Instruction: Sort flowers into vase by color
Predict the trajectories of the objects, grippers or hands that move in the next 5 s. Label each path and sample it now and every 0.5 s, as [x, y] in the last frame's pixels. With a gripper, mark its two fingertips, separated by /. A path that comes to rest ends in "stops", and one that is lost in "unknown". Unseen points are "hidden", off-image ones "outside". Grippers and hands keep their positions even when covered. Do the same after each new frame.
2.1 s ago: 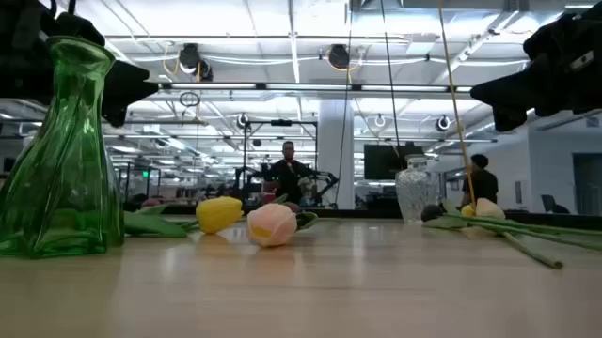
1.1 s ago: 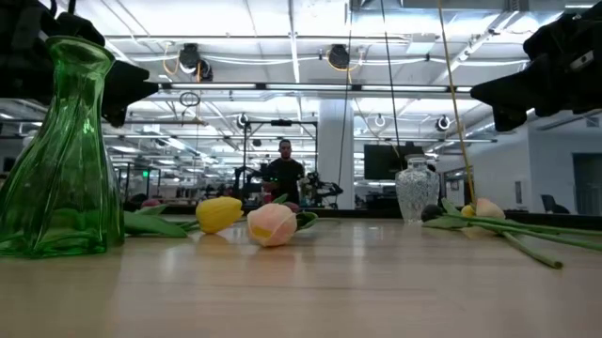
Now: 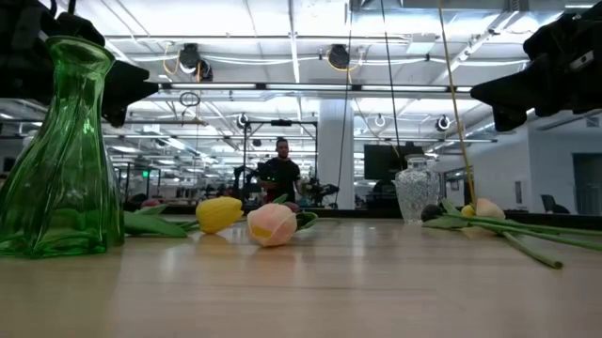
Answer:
robot's left gripper: [157, 91]/[147, 79] [157, 91]/[146, 79] [157, 91]/[146, 79] [157, 91]/[147, 79] [161, 92]/[153, 81] [162, 61]/[157, 45] [189, 60]/[193, 46] [207, 66]/[217, 57] [166, 120]/[182, 117] [163, 147]/[179, 147] [156, 152]/[180, 153]

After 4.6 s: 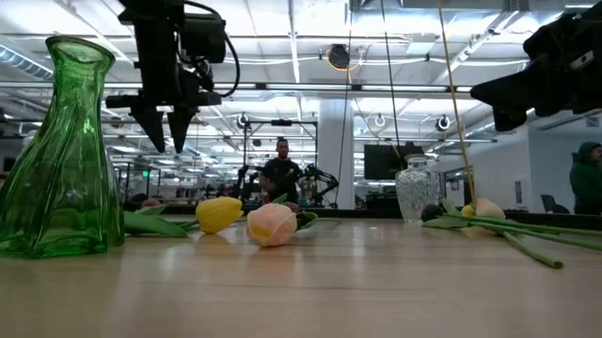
mauve tulip: [143, 208] [143, 208] [143, 208] [143, 208] [144, 210] [147, 211] [155, 212] [171, 163] [151, 57] [137, 9] [146, 8]
robot's left gripper: [162, 151]/[179, 151] [156, 152]/[180, 153] [126, 173]/[155, 174] [114, 198]/[145, 199] [129, 218]/[159, 218] [135, 226]/[151, 227] [145, 226]/[149, 226] [176, 179]/[176, 179] [196, 53]/[196, 53] outside outside

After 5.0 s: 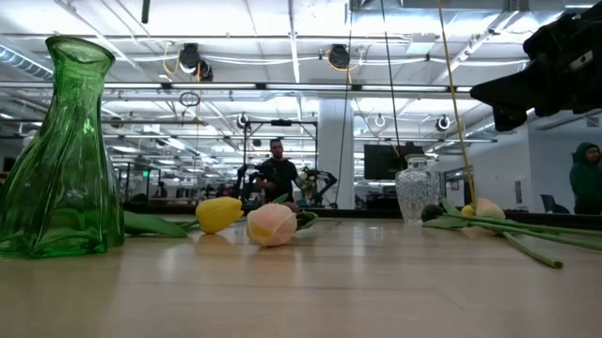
mauve tulip: [146, 8] [106, 15] [83, 25] [87, 39] [80, 52] [85, 55] [90, 58] [86, 61] [80, 65] [80, 103] [80, 103]
robot's left gripper: outside outside outside outside outside outside outside outside outside [59, 81]/[34, 53] [65, 119]/[72, 106]

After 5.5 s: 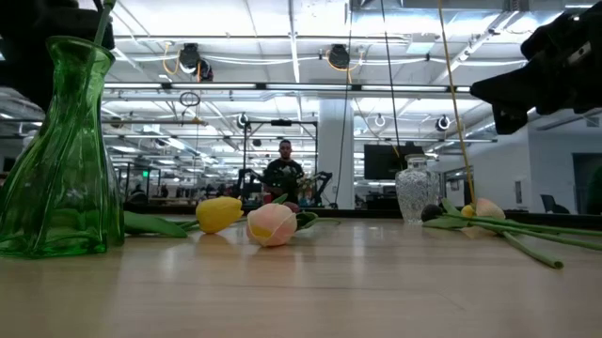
yellow tulip: [480, 214] [480, 214] [480, 214] [480, 214] [480, 214] [480, 214] [480, 214] [481, 213] [481, 207] [459, 109] [433, 89]
robot's left gripper: [78, 127]/[93, 119] [103, 125]/[120, 119] [149, 124]/[157, 123] [174, 134]/[179, 134] [205, 117]/[212, 111] stops
robot's right gripper: [472, 89]/[470, 91] [462, 81]/[461, 82] [452, 60]/[452, 60] [437, 72]/[437, 72] [486, 113]/[486, 113] [483, 146]/[491, 146] [475, 194]/[498, 193] [490, 225]/[515, 225] [501, 220]/[501, 220] [457, 104]/[457, 105] [405, 65]/[405, 65]

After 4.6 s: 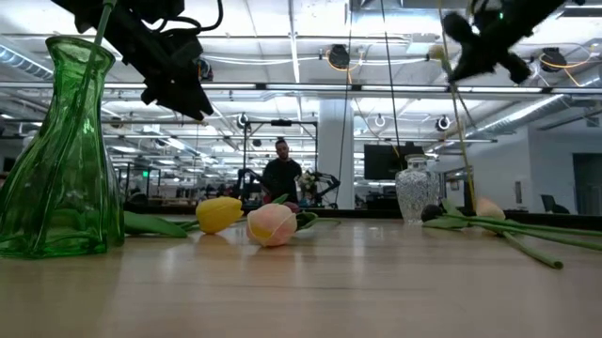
yellow tulip: [453, 85] [428, 90] [402, 94] [388, 100] [392, 105] [402, 108] [412, 115] [411, 126] stops
robot's left gripper: [203, 117]/[212, 112] [203, 117]/[211, 112] [202, 117]/[211, 112] [202, 117]/[211, 112] [202, 117]/[211, 112] [202, 117]/[211, 112] [202, 117]/[211, 112] [202, 117]/[211, 112] [202, 117]/[211, 112] [204, 122]/[216, 114] [233, 150]/[247, 141]
robot's right gripper: [444, 77]/[444, 77] [402, 75]/[402, 75] [388, 93]/[389, 93] [386, 112]/[386, 112] [388, 115]/[389, 115] [403, 115]/[403, 115] [411, 130]/[412, 131] [408, 126]/[414, 129] [412, 108]/[424, 110] [454, 67]/[466, 73] [494, 78]/[509, 83]

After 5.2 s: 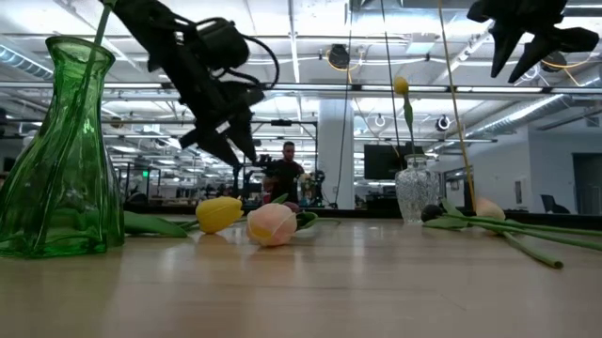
dark purple tulip: [254, 211] [254, 211] [254, 211] [241, 174] [228, 138] [211, 86] [190, 13] hidden hidden hidden hidden
robot's left gripper: [240, 166]/[255, 159] [250, 196]/[267, 190] [245, 224]/[262, 221] [243, 224]/[247, 224] [227, 175]/[227, 175] [216, 91]/[216, 91] [201, 14]/[201, 14] outside outside outside outside
robot's right gripper: [494, 78]/[509, 83] [494, 79]/[509, 83] [494, 79]/[509, 83] [494, 79]/[509, 83] [500, 98]/[516, 102] [456, 118]/[471, 128] [455, 107]/[466, 116] [483, 107]/[493, 116] [502, 99]/[510, 110] stops

